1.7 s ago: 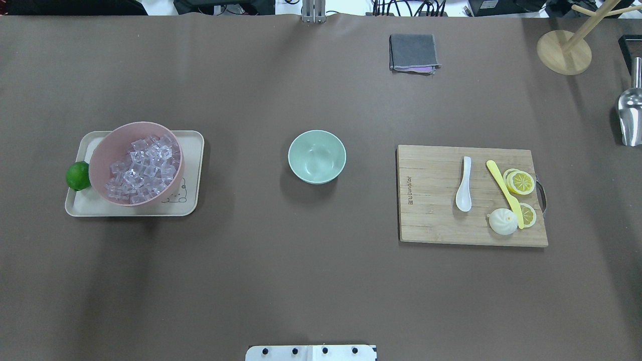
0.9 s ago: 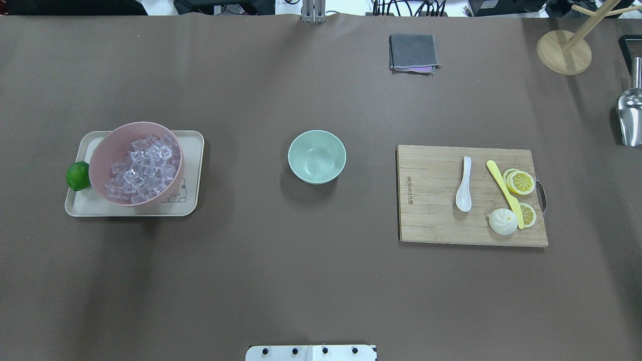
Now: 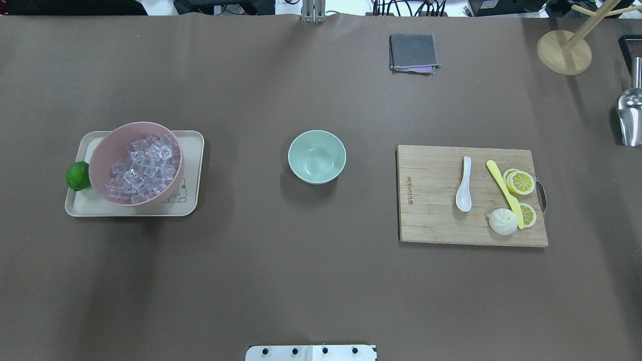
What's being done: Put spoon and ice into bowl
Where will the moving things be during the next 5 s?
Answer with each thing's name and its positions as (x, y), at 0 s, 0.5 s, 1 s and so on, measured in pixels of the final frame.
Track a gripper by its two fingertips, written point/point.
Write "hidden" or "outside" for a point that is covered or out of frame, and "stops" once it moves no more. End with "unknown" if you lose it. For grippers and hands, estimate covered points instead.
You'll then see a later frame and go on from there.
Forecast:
robot's left gripper: outside outside outside outside outside outside outside (9, 115)/(49, 108) (32, 117)/(71, 109) (41, 117)/(81, 109) (44, 118)/(83, 109)
robot's right gripper: outside outside outside outside outside (607, 144)/(639, 149) (506, 155)/(542, 160) (471, 171)/(503, 174) (456, 166)/(486, 169) (460, 169)/(484, 172) (462, 172)/(469, 173)

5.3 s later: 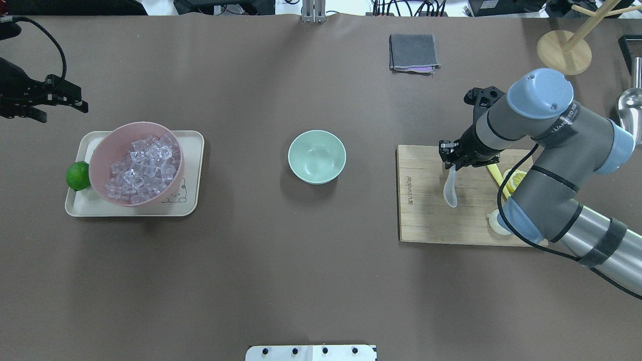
white ceramic spoon: (451, 185) (394, 168) (337, 152) (323, 149) stops
robot's left gripper: (46, 117)/(86, 109) (70, 122)/(109, 112) (81, 125)/(120, 115) (99, 130)/(138, 122) (117, 143)/(154, 138) (118, 139)/(154, 143) (136, 143)/(170, 151) (139, 142)/(170, 157) (138, 141)/(167, 157) (140, 141)/(169, 157) (143, 141)/(171, 156)
robot's right gripper: (447, 165)/(453, 166) (385, 146)/(391, 149) (346, 132)/(352, 136) (334, 128)/(340, 132) (326, 117)/(353, 134) (348, 114)/(381, 132) (392, 117)/(426, 131) (416, 114)/(451, 127) (438, 116)/(476, 128) (454, 117)/(494, 126) (464, 116)/(505, 125)

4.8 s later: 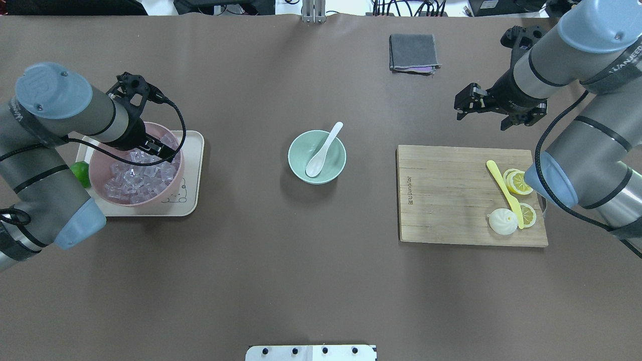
clear ice cube: (164, 154) (164, 154) (164, 154) (157, 137) (220, 139) (287, 146) (302, 154) (306, 160) stops
robot's left gripper: (141, 140)/(171, 156) (145, 143)/(170, 155) (153, 149)/(168, 156) (148, 130)/(164, 136) (212, 128)/(230, 130) (286, 142)/(304, 141) (298, 142)/(327, 141) (266, 122)/(306, 122) (128, 100)/(168, 111) outside outside
robot's right gripper: (460, 117)/(501, 126) (465, 116)/(505, 125) (465, 115)/(505, 125) (475, 109)/(515, 121) (512, 111)/(553, 119) (581, 114)/(622, 118) (610, 124)/outside (614, 123)/outside (632, 119)/outside outside outside

